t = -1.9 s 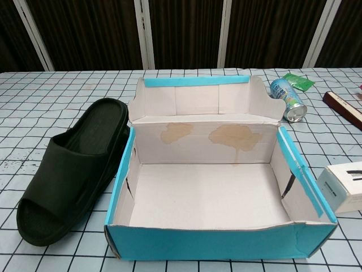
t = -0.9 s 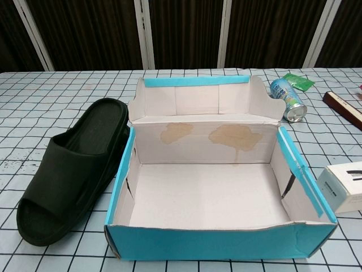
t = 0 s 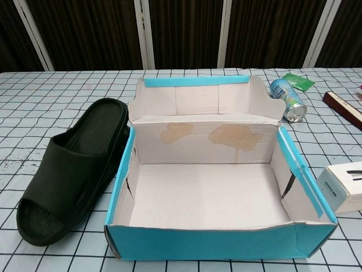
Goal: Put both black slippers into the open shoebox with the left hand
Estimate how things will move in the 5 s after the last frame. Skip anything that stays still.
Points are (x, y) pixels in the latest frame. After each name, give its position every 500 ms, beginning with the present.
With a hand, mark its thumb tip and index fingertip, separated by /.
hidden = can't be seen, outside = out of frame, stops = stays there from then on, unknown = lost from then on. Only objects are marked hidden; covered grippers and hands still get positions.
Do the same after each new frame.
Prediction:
black slipper: (74, 171) (74, 171) (74, 171) (74, 171) (74, 171) (74, 171) (74, 171) (74, 171) (74, 172) (73, 168) (55, 153)
left robot hand: outside (0, 176)/(49, 105) (12, 190)/(67, 124) (21, 197)/(75, 132) (24, 202)/(77, 136) (25, 205)/(76, 139) (31, 207)/(80, 141) (34, 209)/(83, 144) (40, 209)/(83, 151) (36, 200)/(77, 148) (14, 182)/(55, 129)

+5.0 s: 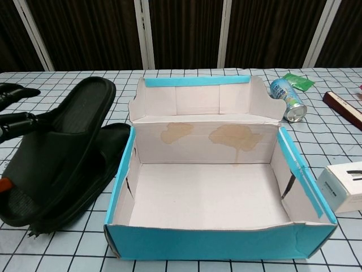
black slipper: (55, 153) (26, 56) (78, 36) (157, 31) (195, 61) (187, 92) (199, 95) (210, 103) (208, 102) (210, 107) (218, 118)
left robot hand: (14, 182)/(55, 129) (2, 85)/(26, 38) (30, 50)/(87, 31) (96, 37)/(167, 35) (139, 74)/(199, 71) (136, 108)/(191, 109) (153, 108)/(207, 109) (168, 116)/(220, 118) (166, 119)/(217, 124) (168, 129)/(220, 134) (177, 142)/(227, 148)

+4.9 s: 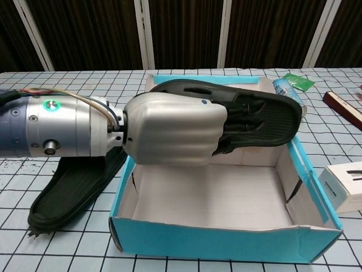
black slipper: (218, 116) (218, 125) (216, 136) (212, 140) (209, 147) (206, 145) (207, 144) (208, 145) (205, 150) stops
open turquoise shoebox: (221, 175) (219, 175) (214, 178) (211, 176) (212, 177) (205, 176) (208, 176) stops
left robot hand: (178, 139)/(228, 145) (173, 153)/(219, 159) (168, 165)/(215, 169) (166, 167)/(213, 169) (164, 176)/(211, 177) (161, 170)/(209, 172) (161, 168)/(217, 170) (161, 165)/(224, 169) (163, 162)/(230, 166) (148, 100)/(223, 98) (60, 95)/(113, 31)

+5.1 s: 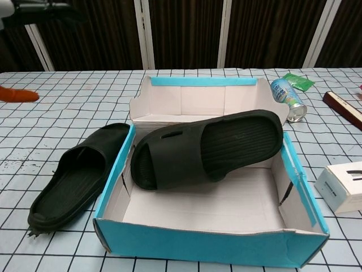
black slipper with frayed heel: (81, 176) (81, 176) (81, 176) (81, 176) (81, 176) (81, 176) (81, 176) (81, 177) (79, 179) (76, 175) (64, 162)
left robot hand: (38, 97)/(86, 19) (49, 129)/(85, 66) (54, 148)/(89, 96) (54, 146)/(102, 103) (71, 151)/(112, 114) (80, 153)/(118, 119) (88, 159)/(121, 127) (89, 158)/(120, 129) (89, 157)/(117, 131) (88, 150)/(113, 126) (79, 136)/(103, 114)

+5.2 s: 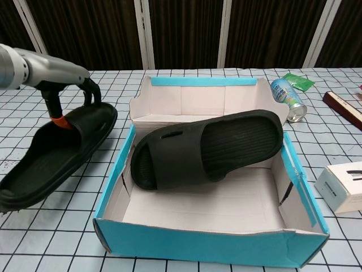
black slipper with frayed heel: (57, 155) (45, 82) (90, 0) (158, 48) (190, 89) (209, 128) (214, 148) (214, 162) (210, 173) (210, 177) (199, 185)
left robot hand: (74, 128)/(98, 107) (57, 51)/(95, 24) (93, 0)/(164, 0) (144, 39)/(249, 20) (186, 85)/(287, 79) (218, 130)/(308, 139) (223, 156)/(311, 170) (223, 173)/(307, 187) (221, 187)/(300, 204) (220, 196)/(294, 213) (209, 201)/(283, 218)

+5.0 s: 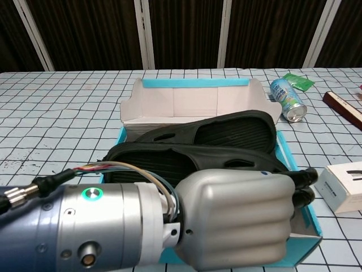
black slipper: (199, 151) (195, 150) (193, 149) (194, 151) (194, 151) (194, 151) (194, 151) (194, 153) (193, 158) (191, 160) (191, 162)
black slipper with frayed heel: (199, 185) (195, 187) (193, 189) (196, 192) (196, 192) (196, 192) (196, 192) (196, 192) (196, 194) (195, 196) (193, 199)
left robot hand: (209, 201)/(283, 218) (206, 200)/(284, 218) (208, 199)/(302, 214) (214, 197)/(319, 183) (201, 171)/(267, 103) (211, 142)/(251, 77) (227, 150)/(266, 82) (232, 158)/(270, 97) (234, 158)/(271, 112) (228, 158)/(269, 108) (221, 161)/(273, 97)

